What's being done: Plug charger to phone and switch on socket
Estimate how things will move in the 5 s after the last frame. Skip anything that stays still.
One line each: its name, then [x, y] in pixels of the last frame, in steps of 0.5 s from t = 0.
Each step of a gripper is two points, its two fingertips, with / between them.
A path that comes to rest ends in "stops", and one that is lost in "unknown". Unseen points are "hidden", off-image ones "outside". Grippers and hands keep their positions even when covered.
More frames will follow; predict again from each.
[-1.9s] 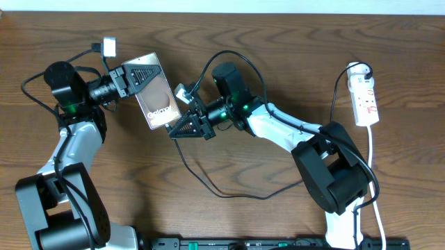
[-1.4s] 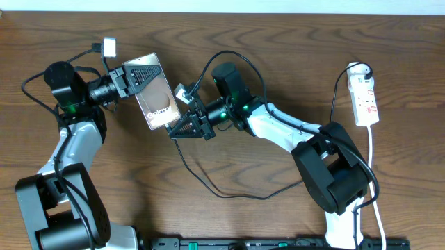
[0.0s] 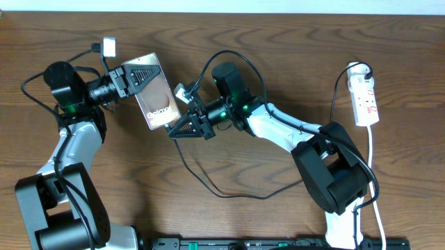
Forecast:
Galaxy smartphone: [152, 91] [152, 91] [151, 88] [151, 87] [150, 86] [148, 81] [145, 76] [140, 78] [134, 81] [135, 83] [136, 85]
black charging cable: [273, 195] [273, 195] [272, 194] [275, 195] [277, 195] [275, 192] [273, 190] [280, 194] [296, 209] [303, 219] [309, 227]
robot's left gripper: [159, 69]/[159, 69] [159, 69]/[159, 69] [157, 66]/[157, 66] [156, 65]/[157, 65] [156, 65]/[157, 65] [152, 59]/[152, 59] [146, 54]/[146, 54] [144, 56]/[144, 56] [134, 59]/[134, 58] [136, 62]/[136, 61] [137, 63]/[137, 63]
robot's right gripper: [170, 134]/[170, 134] [170, 134]/[170, 134] [169, 131]/[169, 131] [173, 126]/[173, 126] [175, 124]/[175, 124] [173, 118]/[173, 118] [172, 111]/[172, 111] [183, 111]/[183, 111] [234, 124]/[234, 124] [267, 142]/[267, 142] [253, 151]/[272, 151]

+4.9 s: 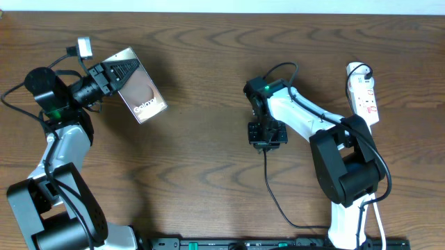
Galaxy smartphone: [136, 85] [136, 85] [136, 85] [136, 85] [136, 85] [136, 85] [136, 85] [136, 85] [136, 86] [144, 89] [155, 91]
black charging cable: [309, 227] [309, 227] [304, 226] [303, 226] [303, 226] [303, 226] [301, 224] [295, 220] [287, 214] [283, 211] [278, 206]
robot's left gripper: [137, 63]/[137, 62] [137, 63]/[137, 62] [137, 63]/[137, 62] [137, 63]/[137, 62] [137, 63]/[137, 62] [137, 63]/[137, 62] [137, 63]/[137, 63] [137, 63]/[137, 63] [138, 63]/[138, 63] [146, 66]/[146, 66] [162, 70]/[162, 70]
robot's right gripper: [258, 150]/[268, 150] [251, 152]/[270, 152] [248, 155]/[250, 155] [248, 155]/[249, 155] [244, 156]/[251, 157] [241, 159]/[247, 159] [245, 158]/[245, 158] [220, 152]/[220, 152] [199, 152]/[199, 152] [195, 147]/[195, 147] [182, 146]/[182, 146]

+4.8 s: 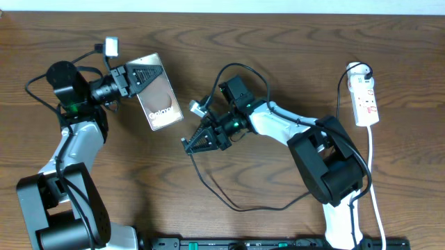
black charging cable: [280, 209] [276, 203] [275, 199] [274, 198] [274, 197] stops
robot's right gripper: [186, 150]/[186, 150] [178, 140]/[178, 140] [177, 138]/[177, 138] [177, 138]/[177, 138] [176, 136]/[176, 136] [174, 134]/[174, 134] [175, 132]/[175, 132] [176, 131]/[176, 131] [174, 128]/[174, 128] [173, 126]/[173, 126] [176, 120]/[176, 120]

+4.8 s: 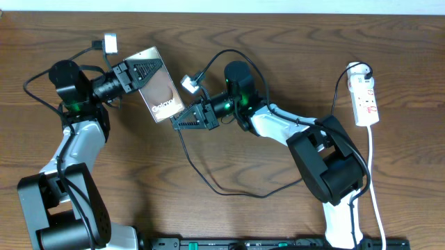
Galaxy smartphone: [156, 85] [164, 92] [158, 92] [134, 111] [133, 125] [133, 139] [132, 151] [134, 153] [135, 155] [139, 155] [148, 154]
black charging cable: [273, 193] [277, 194] [275, 193] [270, 190] [275, 193] [280, 196] [284, 198] [285, 198] [285, 199] [290, 199] [300, 196]
robot's left gripper: [161, 63]/[162, 63] [171, 71]/[171, 71] [162, 71]/[162, 71] [133, 95]/[133, 94] [126, 127]/[127, 126] [127, 139]/[128, 138] [128, 143]/[128, 142] [129, 146]/[129, 145] [129, 147]/[130, 146] [130, 150]/[132, 147] [130, 155]/[136, 144]
robot's right gripper: [174, 123]/[174, 123] [178, 108]/[179, 100] [181, 103]/[183, 94] [195, 90]/[197, 83] stops

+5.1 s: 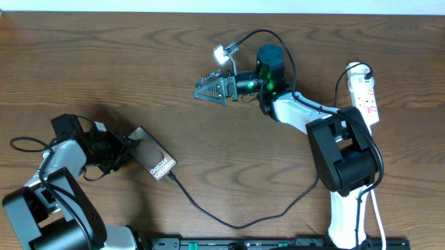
robot's left gripper: [129, 155]/[137, 143] [128, 135]/[139, 118] [123, 122]/[136, 109] stops
robot's right gripper: [195, 93]/[197, 85] [198, 92]/[204, 94] [227, 96]/[250, 104] [309, 60]/[341, 73] [387, 70]/[408, 89] [383, 77]/[404, 93] [363, 89]/[387, 98] [356, 81]/[380, 84] [354, 75]/[379, 82] [354, 75]/[377, 85] [350, 82]/[373, 93]

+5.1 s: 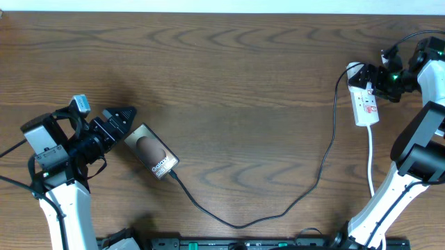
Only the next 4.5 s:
robot's left gripper: [121, 122]/[135, 109] [121, 123]/[135, 109] [121, 123]/[135, 109] [121, 123]/[135, 109] [111, 130]/[127, 113] [109, 131]/[125, 113] [108, 131]/[129, 115] [80, 128]/[113, 114] [99, 139]/[129, 132] [110, 146]/[138, 139]
robot's right gripper: [350, 82]/[373, 93] [347, 78]/[368, 89] [348, 80]/[371, 94] [368, 85]/[397, 102] [400, 60]/[433, 86] [407, 60]/[441, 87] stops

